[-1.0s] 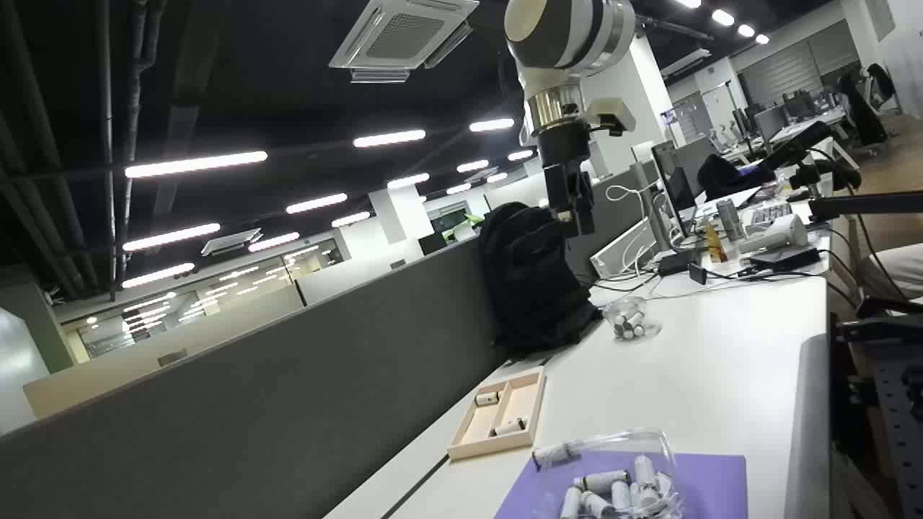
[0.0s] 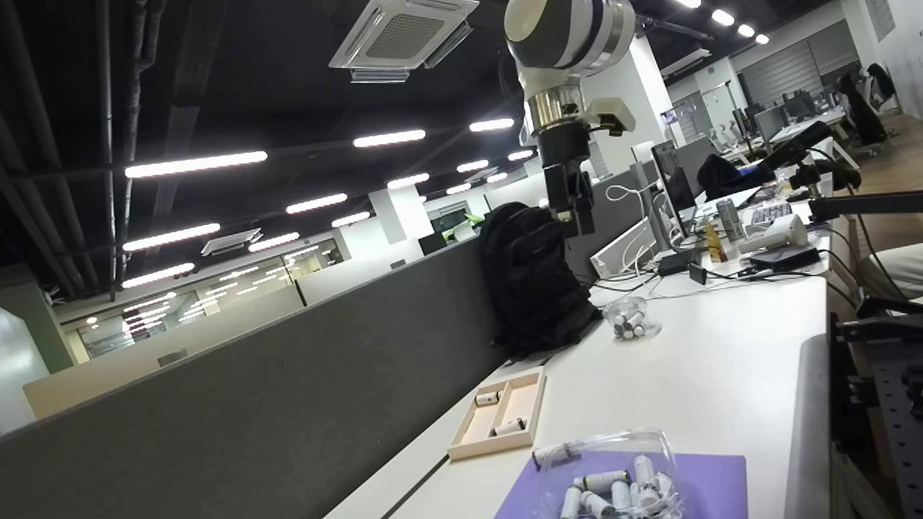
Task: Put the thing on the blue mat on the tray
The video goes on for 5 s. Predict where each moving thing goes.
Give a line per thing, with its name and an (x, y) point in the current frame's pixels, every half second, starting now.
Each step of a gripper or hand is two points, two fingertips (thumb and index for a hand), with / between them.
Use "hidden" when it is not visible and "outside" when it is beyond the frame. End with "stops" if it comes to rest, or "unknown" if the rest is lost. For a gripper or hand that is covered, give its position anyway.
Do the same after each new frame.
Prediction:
white cylindrical bottle: (552, 456) (552, 456) (552, 456) (552, 456) (552, 456) (552, 456) (552, 456) (552, 456) (551, 453) (549, 450) (522, 414)
human hand: outside outside outside outside outside outside outside outside outside (916, 125)/(906, 131) (874, 137)/(860, 141)
gripper: (587, 233)/(572, 237) (571, 255)/(557, 266) (552, 308)/(546, 326) (534, 355)/(530, 379) (545, 387)/(542, 414) (552, 399)/(547, 426) (554, 401)/(550, 429) (555, 414)/(551, 441) (553, 440)/(552, 457) (548, 447)/(548, 456) (523, 414)/(522, 421)

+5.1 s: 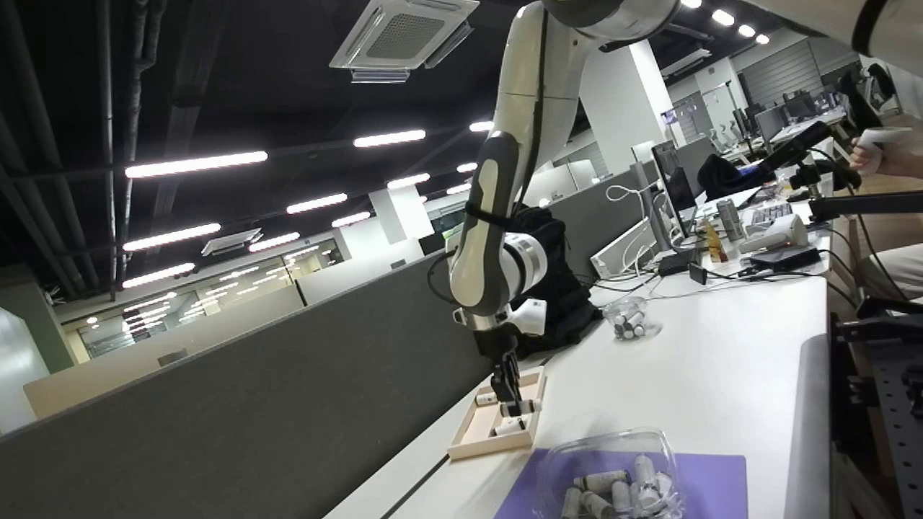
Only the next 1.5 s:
human hand: (867, 138)/(852, 143) (849, 161)/(836, 167) (855, 155)/(840, 159) (862, 148)/(846, 149)
gripper: (519, 408)/(517, 415) (507, 389)/(505, 395) (514, 405)/(511, 411) (508, 401)/(502, 413)

